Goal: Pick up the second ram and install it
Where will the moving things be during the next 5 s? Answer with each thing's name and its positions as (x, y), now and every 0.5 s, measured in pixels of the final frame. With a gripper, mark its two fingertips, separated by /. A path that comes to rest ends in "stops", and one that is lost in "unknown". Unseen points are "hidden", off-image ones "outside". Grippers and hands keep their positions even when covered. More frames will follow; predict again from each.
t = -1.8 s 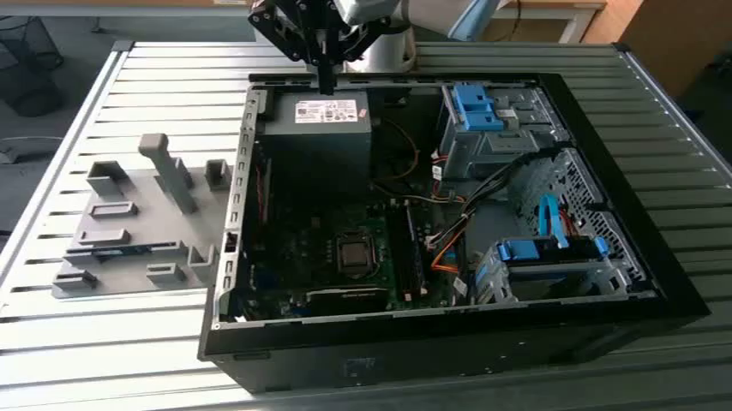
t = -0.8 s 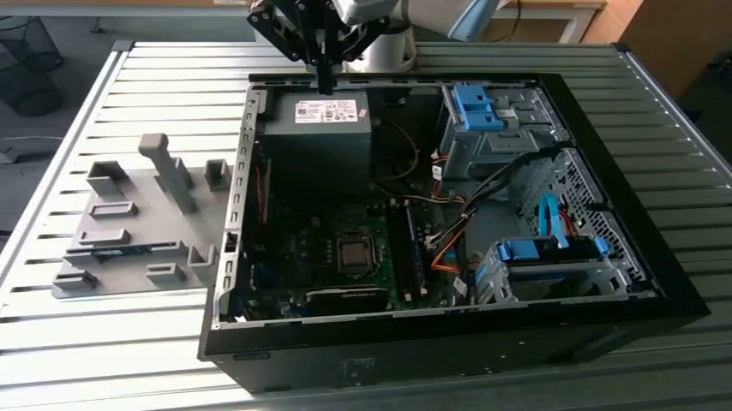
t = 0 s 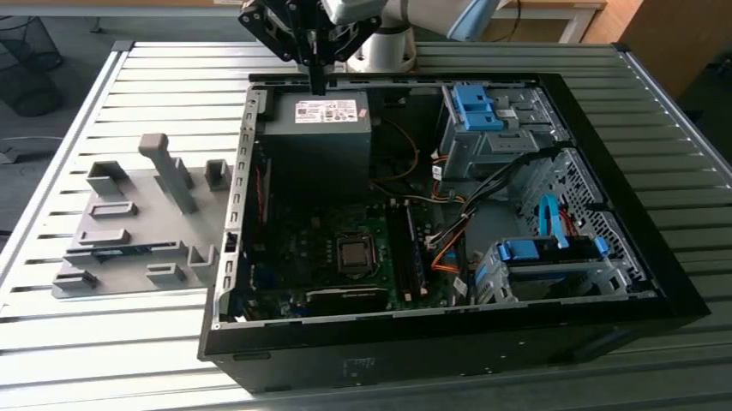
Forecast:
gripper: (317, 100)/(317, 100) (314, 100)/(313, 100) (312, 100)/(311, 100) (309, 100)/(309, 100) (306, 100)/(306, 100) (304, 101)/(303, 101) (302, 101)/(301, 101) (300, 101)/(299, 101) (297, 102)/(297, 102) stops

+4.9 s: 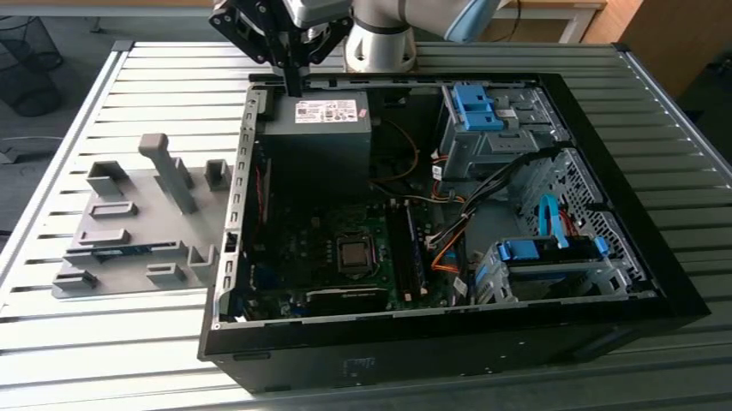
gripper: (294, 102)/(293, 102) (292, 102)/(291, 102) (289, 103)/(289, 103) (287, 103)/(286, 103) (284, 103)/(284, 103) (282, 104)/(281, 104) (280, 104)/(279, 104) (277, 104)/(277, 104) (275, 105)/(274, 105) stops

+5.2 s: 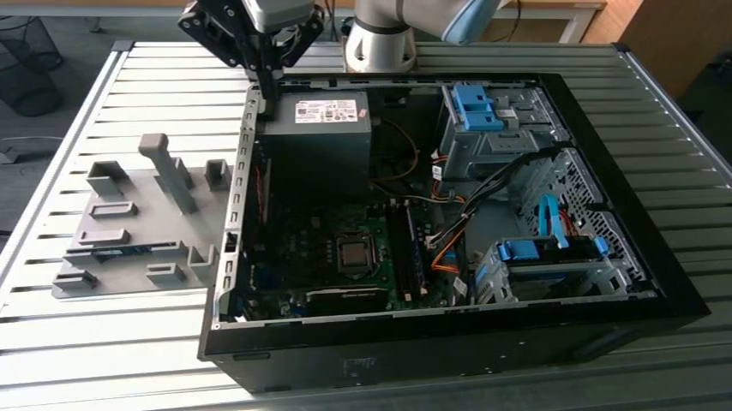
gripper: (269, 105)/(268, 105) (266, 106)/(266, 106) (264, 106)/(263, 106) (261, 106)/(261, 106) (258, 107)/(258, 107) (255, 107)/(254, 107) (251, 107)/(250, 107) (247, 108)/(246, 108) (242, 108)/(242, 108) (238, 109)/(237, 109) (233, 109)/(233, 109)

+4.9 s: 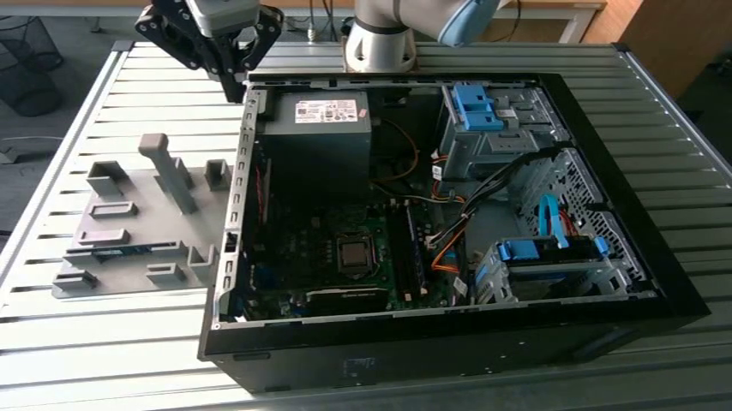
gripper: (234, 109)/(234, 109) (230, 109)/(229, 109) (226, 110)/(225, 110) (221, 110)/(221, 110) (216, 110)/(216, 110) (212, 111)/(211, 111) (207, 111)/(207, 111) (203, 111)/(202, 111) (199, 112)/(198, 112) (194, 112)/(194, 112) (189, 113)/(189, 113)

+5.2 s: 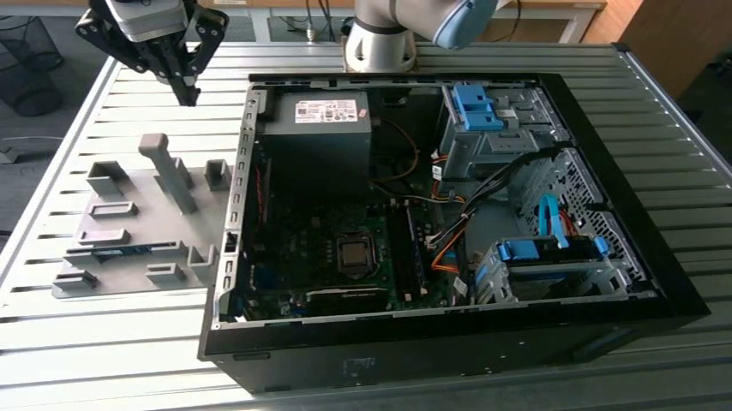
gripper: (187, 113)/(186, 113) (181, 113)/(181, 113) (176, 114)/(175, 114) (170, 114)/(169, 114) (165, 114)/(164, 114) (159, 115)/(158, 115) (153, 115)/(153, 115) (147, 116)/(147, 116) (138, 117)/(138, 117) (130, 121)/(129, 121) (121, 125)/(120, 125)

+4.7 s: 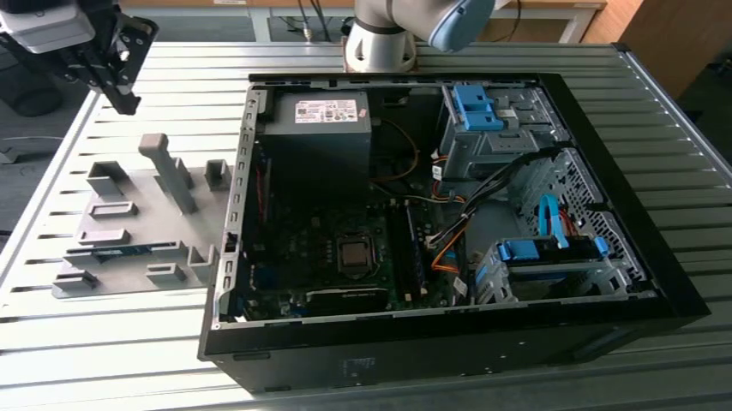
gripper: (126, 123)/(125, 123) (117, 127)/(117, 127) (109, 130)/(108, 130) (101, 133)/(100, 133) (96, 138)/(95, 138) (87, 143)/(86, 143) (75, 146)/(74, 146) (74, 146)/(73, 146) (74, 146)/(73, 146) (71, 148)/(71, 148) (66, 150)/(65, 150)

